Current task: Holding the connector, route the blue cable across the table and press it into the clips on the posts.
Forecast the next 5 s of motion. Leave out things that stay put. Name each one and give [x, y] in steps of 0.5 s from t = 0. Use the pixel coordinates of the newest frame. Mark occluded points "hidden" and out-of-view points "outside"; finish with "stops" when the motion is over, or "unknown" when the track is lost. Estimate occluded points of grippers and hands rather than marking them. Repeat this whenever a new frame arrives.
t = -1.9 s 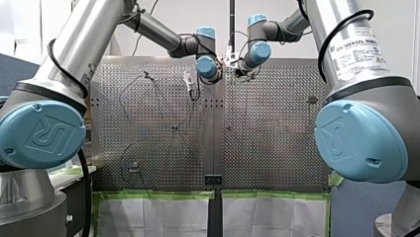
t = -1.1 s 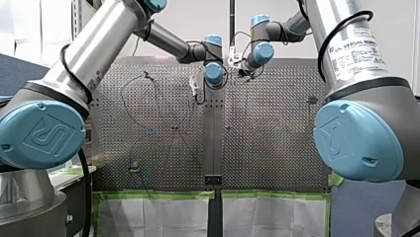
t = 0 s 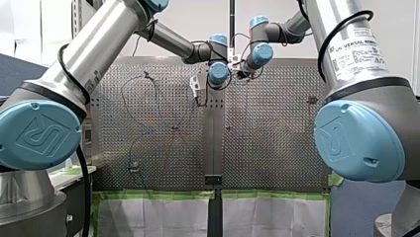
thin blue cable: [165, 113] [165, 113] [166, 113] [167, 114] [169, 115] [172, 116] [174, 118] stops
robot's left gripper: [216, 82] [215, 81] [214, 78] [214, 87] [214, 109] [213, 122] [210, 133] [216, 125] stops
robot's right gripper: [240, 74] [238, 77] [239, 81] [244, 96] [250, 105] [250, 115] [249, 120] [248, 122] [250, 125] [253, 129] [255, 124]

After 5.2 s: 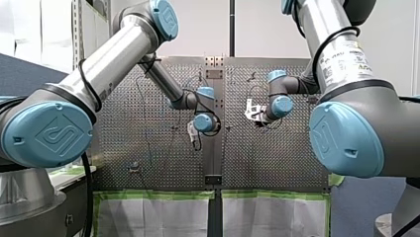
robot's left gripper: [218, 124] [218, 124] [218, 128] [219, 132] [225, 126] [239, 123] [248, 127] [243, 134] [246, 137] [247, 128] [243, 127]
robot's right gripper: [258, 122] [262, 121] [262, 121] [263, 127] [266, 128] [268, 127] stops

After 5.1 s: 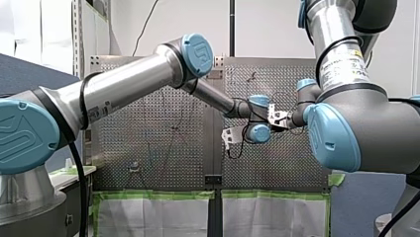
thin blue cable: [182, 118] [182, 118] [183, 117] [183, 116] [184, 115] [184, 113] stops
robot's left gripper: [243, 129] [243, 131] [245, 128] [245, 119] [248, 108] [250, 101] [248, 92] [247, 86] [241, 85] [239, 85] [238, 82]
robot's right gripper: [271, 127] [271, 127] [270, 125] [271, 113] [272, 103] [273, 86] [272, 79] [272, 71] stops

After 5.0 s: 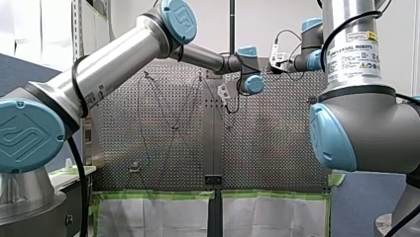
robot's left gripper: [238, 82] [236, 83] [239, 85] [241, 84] [244, 77] [241, 64] [235, 60] [234, 92] [238, 98] [238, 87] [226, 77]

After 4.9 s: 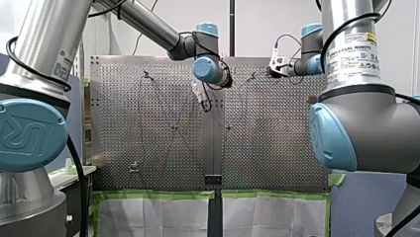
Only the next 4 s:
robot's left gripper: [229, 79] [217, 70] [215, 89] [208, 98] [202, 106] [195, 116] stops

